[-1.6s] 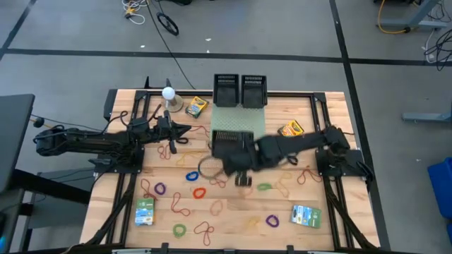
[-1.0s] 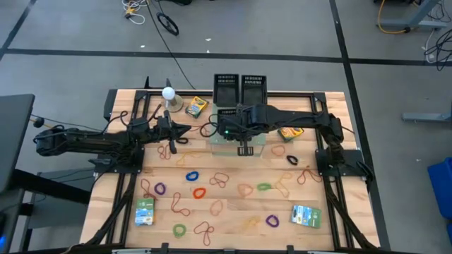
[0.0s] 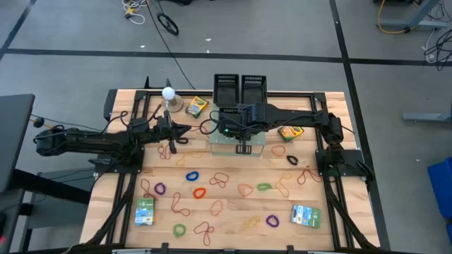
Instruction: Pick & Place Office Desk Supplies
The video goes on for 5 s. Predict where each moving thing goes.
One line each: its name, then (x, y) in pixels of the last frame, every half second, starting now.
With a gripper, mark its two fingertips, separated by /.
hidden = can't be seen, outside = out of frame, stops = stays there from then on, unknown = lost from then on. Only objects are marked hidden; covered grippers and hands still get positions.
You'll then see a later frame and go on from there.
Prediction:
robot's left gripper: (191, 126)/(192, 127) (191, 126)/(192, 127) (191, 126)/(192, 127) (191, 126)/(192, 127) (191, 126)/(192, 127) (191, 126)/(192, 127) (191, 126)/(191, 127) (191, 126)/(191, 127) (209, 151)/(209, 151) (199, 170)/(200, 174) (196, 185)/(197, 191)
robot's right gripper: (240, 133)/(240, 130) (240, 131)/(241, 127) (249, 129)/(250, 124) (259, 152)/(260, 152) (253, 161)/(253, 161) (251, 164)/(251, 164) (253, 165)/(253, 165) (252, 162)/(252, 162) (261, 164)/(261, 164) (265, 161)/(265, 160) (265, 160)/(265, 160)

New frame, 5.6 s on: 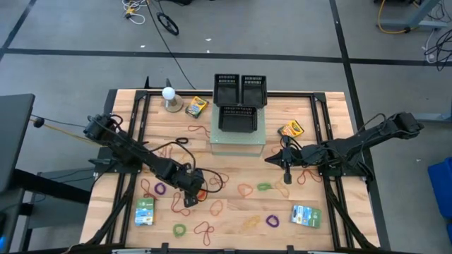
red hair tie: (199, 193) (202, 189) (215, 174) (232, 118) (238, 114) (237, 121) stops
robot's left gripper: (197, 186)/(198, 192) (198, 190)/(198, 190) (213, 168)/(213, 168) (228, 114)/(228, 114) (236, 115)/(237, 116) (235, 113)/(237, 118) (228, 123)/(228, 126) (208, 147)/(208, 149) (204, 157)/(203, 158) (211, 171)/(211, 171) (198, 163)/(198, 163)
robot's right gripper: (265, 160)/(265, 160) (265, 160)/(265, 160) (265, 160)/(265, 160) (264, 160)/(264, 160) (264, 160)/(264, 160) (264, 159)/(264, 159) (263, 159)/(263, 159) (263, 159)/(263, 158) (265, 164)/(265, 163) (276, 168)/(276, 167) (290, 151)/(290, 150)

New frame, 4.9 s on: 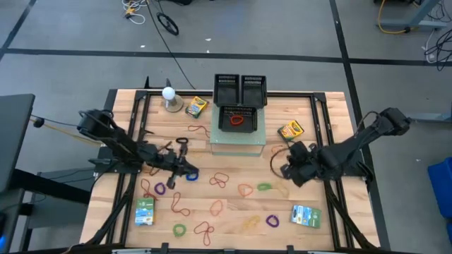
yellow crayon box: (290, 131) (290, 131) (290, 131) (289, 134) (289, 138) (288, 140) (288, 140) (288, 141) (285, 141) (285, 140) (290, 141)
robot's left gripper: (199, 169)/(199, 169) (198, 159)/(198, 160) (198, 167)/(198, 168) stops
robot's right gripper: (288, 157)/(288, 157) (290, 126)/(292, 126) (293, 124)/(299, 122) (291, 124)/(298, 123) (293, 133)/(297, 132) (295, 137)/(299, 135) (293, 137)/(301, 135) (293, 133)/(300, 131) (290, 136)/(295, 136) (292, 134)/(292, 134) (295, 135)/(295, 135)

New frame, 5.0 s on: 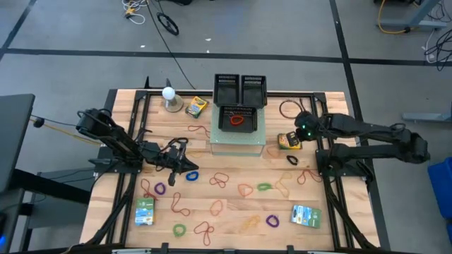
yellow crayon box: (290, 141) (290, 141) (286, 140) (282, 140) (283, 139) (276, 151) (253, 159) (230, 167) (227, 165) (225, 166) (224, 166)
robot's right gripper: (295, 135)/(295, 135) (296, 138)/(303, 139) (289, 138)/(294, 139) (291, 136)/(291, 136) (292, 133)/(292, 133) (283, 147)/(283, 147) (253, 168)/(253, 168) (230, 164)/(230, 164) (226, 163)/(226, 163) (224, 163)/(224, 163) (222, 168)/(222, 166)

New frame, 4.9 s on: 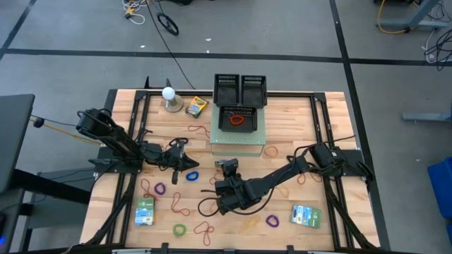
robot's left gripper: (199, 164)/(199, 165) (199, 164)/(199, 165) (199, 164)/(199, 165) (199, 164)/(199, 165) (200, 164)/(200, 165) (210, 165)/(210, 166) (228, 164)/(228, 169) (226, 156)/(228, 167) (224, 156)/(226, 168) (225, 160)/(226, 170) (224, 165)/(225, 170)
robot's right gripper: (223, 167)/(222, 166) (223, 172)/(222, 166) (222, 172)/(222, 165) (223, 171)/(223, 164) (242, 173)/(242, 172) (251, 172)/(251, 171) (259, 159)/(259, 158) stops

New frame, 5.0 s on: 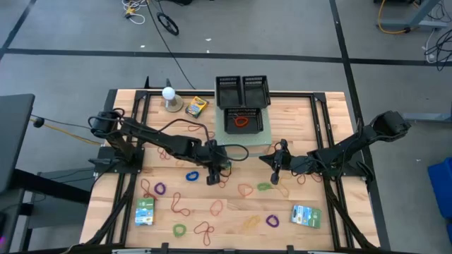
yellow crayon box: (222, 165) (222, 136) (222, 107) (225, 91) (229, 84) stops
robot's left gripper: (224, 165)/(225, 170) (219, 156)/(219, 161) (217, 105)/(218, 110) (229, 79)/(230, 84) (228, 80)/(229, 85) (229, 78)/(230, 83) (229, 79)/(230, 84) (229, 78)/(229, 83) (228, 73)/(230, 82) (231, 67)/(233, 78) (226, 104)/(226, 105)

